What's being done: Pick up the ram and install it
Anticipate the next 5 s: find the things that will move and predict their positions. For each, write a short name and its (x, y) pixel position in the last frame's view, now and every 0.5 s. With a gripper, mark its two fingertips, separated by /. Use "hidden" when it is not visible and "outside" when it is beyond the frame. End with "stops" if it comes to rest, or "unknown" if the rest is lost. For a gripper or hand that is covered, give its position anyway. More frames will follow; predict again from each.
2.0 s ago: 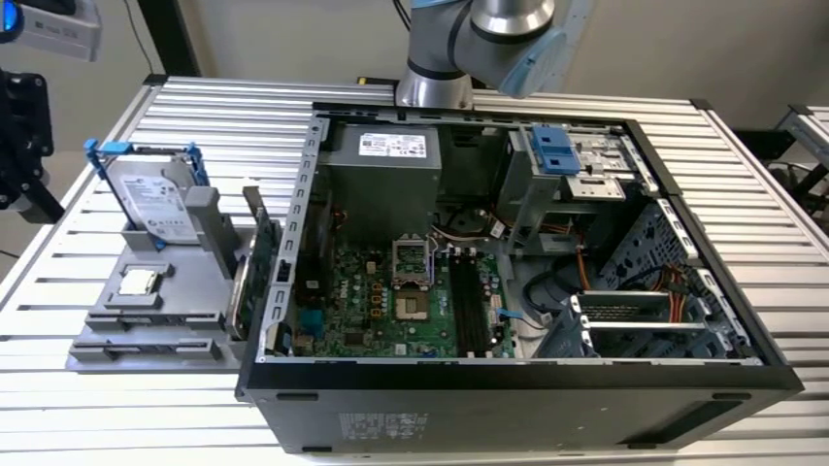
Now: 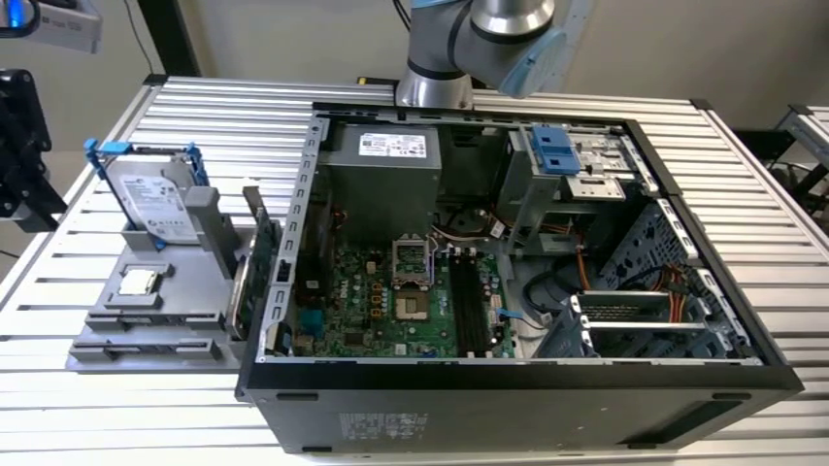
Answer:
gripper: (57, 170)/(15, 253) (57, 170)/(15, 253) (59, 170)/(16, 253) (62, 173)/(18, 256) (67, 179)/(25, 262) (71, 184)/(30, 267) (76, 191)/(36, 273) (81, 199)/(43, 280) (84, 203)/(47, 284) (88, 209)/(52, 289) (92, 215)/(58, 295)

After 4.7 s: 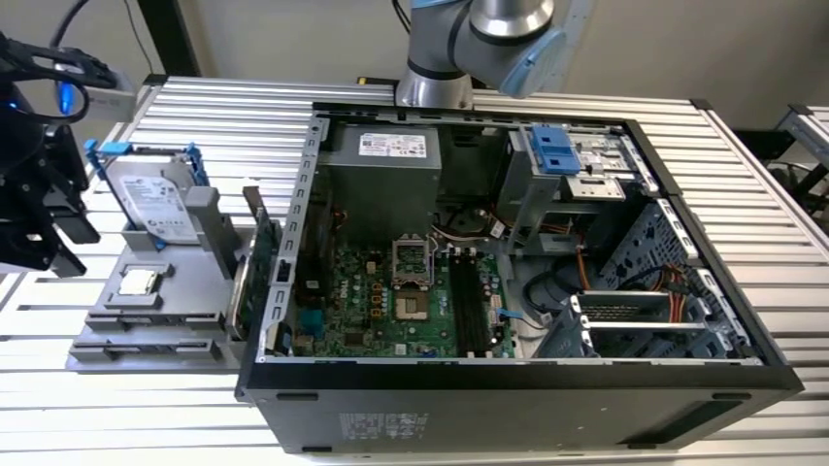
gripper: (90, 211)/(55, 292) (94, 216)/(60, 296) (96, 220)/(63, 299) (98, 223)/(66, 302) (100, 225)/(67, 304) (100, 226)/(68, 305) (101, 227)/(70, 306) (102, 228)/(71, 307) stops

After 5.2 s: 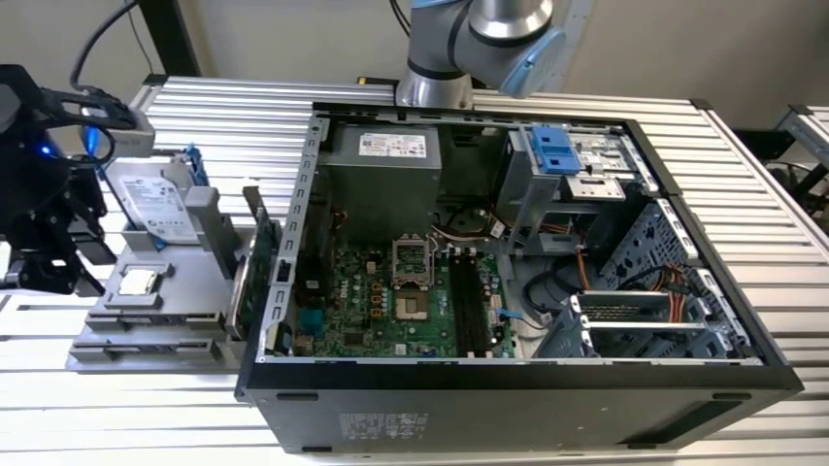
gripper: (106, 234)/(76, 312) (109, 237)/(79, 314) (112, 242)/(84, 319) (117, 247)/(89, 324) (121, 253)/(94, 329) (126, 259)/(98, 334) (127, 270)/(99, 347) (127, 285)/(99, 364) (132, 293)/(105, 372) (137, 297)/(111, 376) (141, 302)/(115, 379)

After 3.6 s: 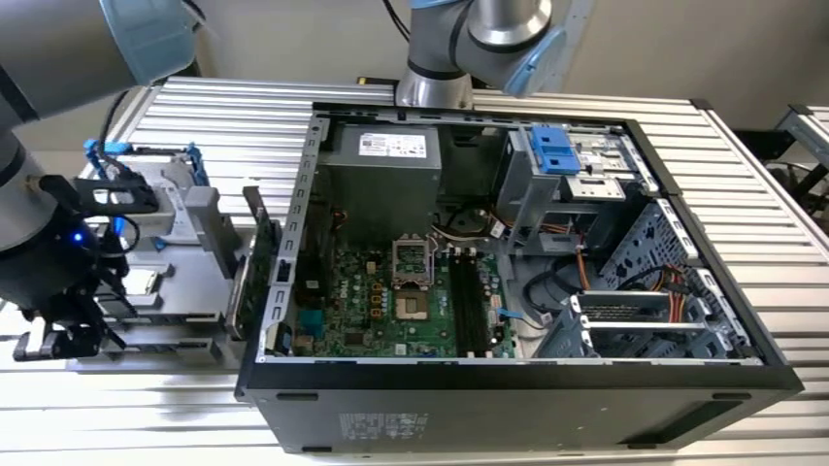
RAM stick: (144, 349) (144, 349) (144, 349) (144, 349) (144, 349) (144, 349) (144, 349) (144, 347) (145, 345) (144, 341) (136, 333)
gripper: (127, 288)/(99, 367) (134, 294)/(107, 373) (138, 298)/(112, 376) (142, 303)/(116, 380) (146, 307)/(119, 383) (150, 305)/(124, 380) (150, 305)/(124, 379) (143, 345)/(143, 345) (143, 345)/(143, 345) (142, 345)/(142, 345) (133, 335)/(133, 335)

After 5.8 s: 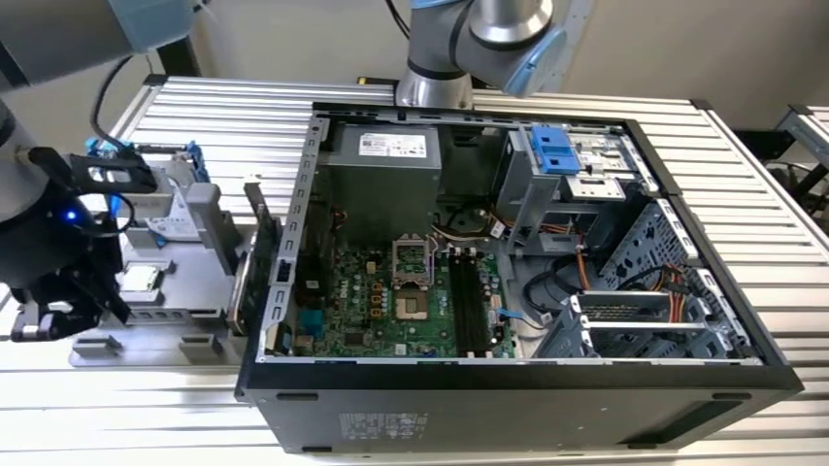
RAM stick: (122, 316) (114, 304) (106, 292) (97, 280) (84, 265) (74, 248) (70, 236) (72, 229) (75, 223) (78, 216) (90, 216)
gripper: (118, 319)/(118, 319) (110, 308)/(110, 308) (100, 296)/(100, 296) (87, 282)/(87, 282) (74, 268)/(74, 268) (59, 252)/(59, 252) (42, 234)/(42, 234) (28, 218)/(28, 218) (34, 217)/(34, 217) (64, 218)/(64, 218) (80, 218)/(80, 218)

